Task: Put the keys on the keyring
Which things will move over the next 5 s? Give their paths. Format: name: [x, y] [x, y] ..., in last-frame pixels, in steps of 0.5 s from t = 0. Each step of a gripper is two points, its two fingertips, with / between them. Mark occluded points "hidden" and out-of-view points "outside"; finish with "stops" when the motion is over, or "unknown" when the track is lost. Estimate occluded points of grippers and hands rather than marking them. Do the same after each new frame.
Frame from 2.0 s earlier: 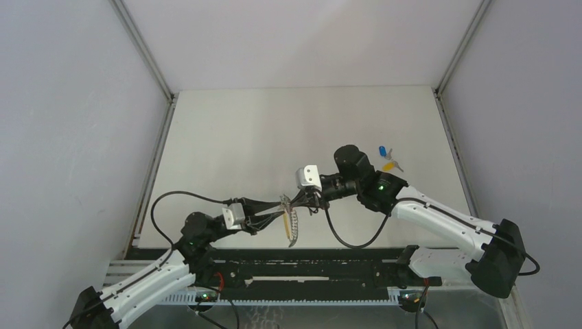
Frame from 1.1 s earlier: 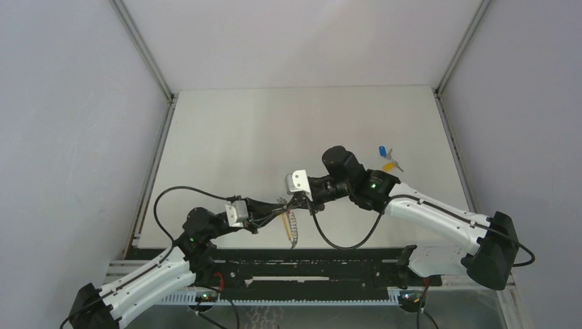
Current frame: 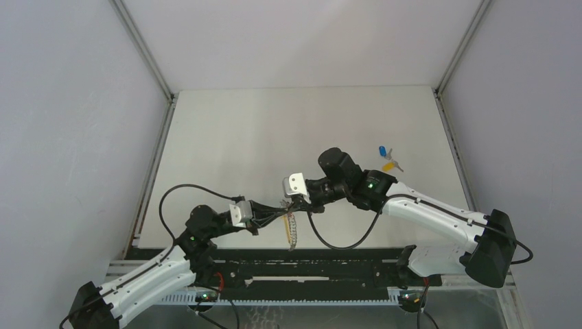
large keyring with yellow handle: [290, 224] [289, 222] [281, 214] [272, 206] [269, 202] [268, 202] [268, 202] [268, 202] [268, 202] [273, 205] [279, 205]
key with black tag: [312, 208] [312, 208] [312, 208] [312, 208] [312, 208] [312, 208] [312, 208] [312, 208] [313, 208] [313, 203] [312, 195]
robot's left gripper: [287, 210]/[287, 210] [285, 209]/[285, 209] [275, 201]/[275, 201] [266, 194]/[266, 194] [259, 189]/[259, 189] [259, 189]/[259, 189] [259, 189]/[259, 189] [259, 189]/[259, 189] [259, 189]/[259, 189] [262, 191]/[262, 191] [273, 191]/[273, 191]
robot's right gripper: [288, 210]/[288, 210] [287, 211]/[286, 207] [299, 198]/[301, 190] [305, 200]/[309, 196] [299, 195]/[302, 192] [303, 200]/[305, 197] [305, 203]/[307, 201] [306, 203]/[308, 202] [307, 203]/[307, 203] [312, 200]/[312, 199] [312, 192]/[312, 191]

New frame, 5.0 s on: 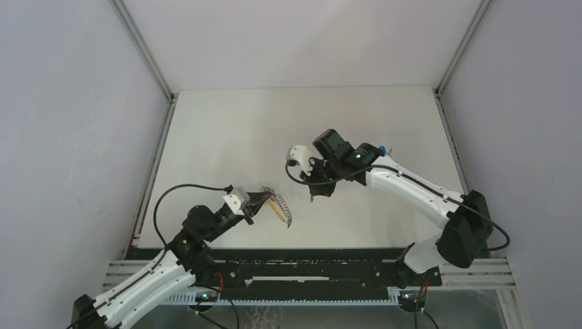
large keyring with yellow handle: [278, 206] [285, 196] [294, 194] [296, 202] [297, 207] stops
key with black tag: [312, 196] [313, 185] [309, 182] [307, 186] [305, 190] [304, 193] stops
robot's left gripper: [271, 192]/[271, 192] [279, 179]/[279, 179] [289, 177]/[289, 177] [295, 184]/[295, 184] [296, 191]/[296, 191] [296, 192]/[296, 192] stops
robot's right gripper: [312, 193]/[312, 192] [313, 181]/[314, 181] [313, 175]/[313, 175] [311, 181]/[311, 181] [305, 188]/[305, 188] [305, 190]/[305, 190] [305, 194]/[305, 193] [301, 196]/[301, 195] stops

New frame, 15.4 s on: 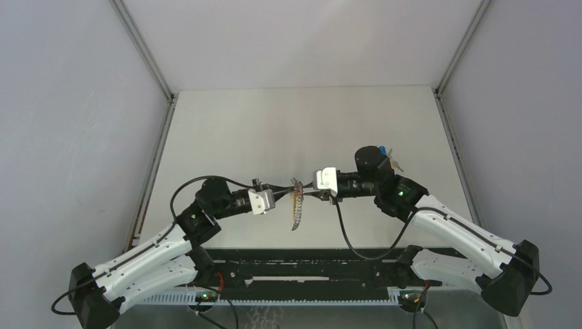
key with black tag: [300, 192] [299, 191] [300, 191] [300, 189] [301, 187] [302, 189] [303, 192] [304, 194] [305, 195] [306, 195] [309, 204]
robot's left gripper: [295, 188]/[295, 188] [295, 187]/[295, 187] [295, 188]/[295, 188] [293, 182]/[293, 182] [296, 180]/[296, 180] [296, 184]/[296, 184] [297, 186]/[297, 186] [297, 187]/[297, 187] [297, 189]/[297, 190] [288, 188]/[291, 194] [287, 196]/[290, 204]
robot's right gripper: [303, 193]/[303, 188] [302, 190]/[302, 189] [300, 191]/[300, 190] [299, 191]/[299, 190] [298, 192]/[298, 190] [309, 181]/[309, 177] [302, 186]/[302, 182] [301, 187]/[300, 185] [302, 188]/[302, 187] [300, 188]/[300, 188] [303, 199]/[303, 198]

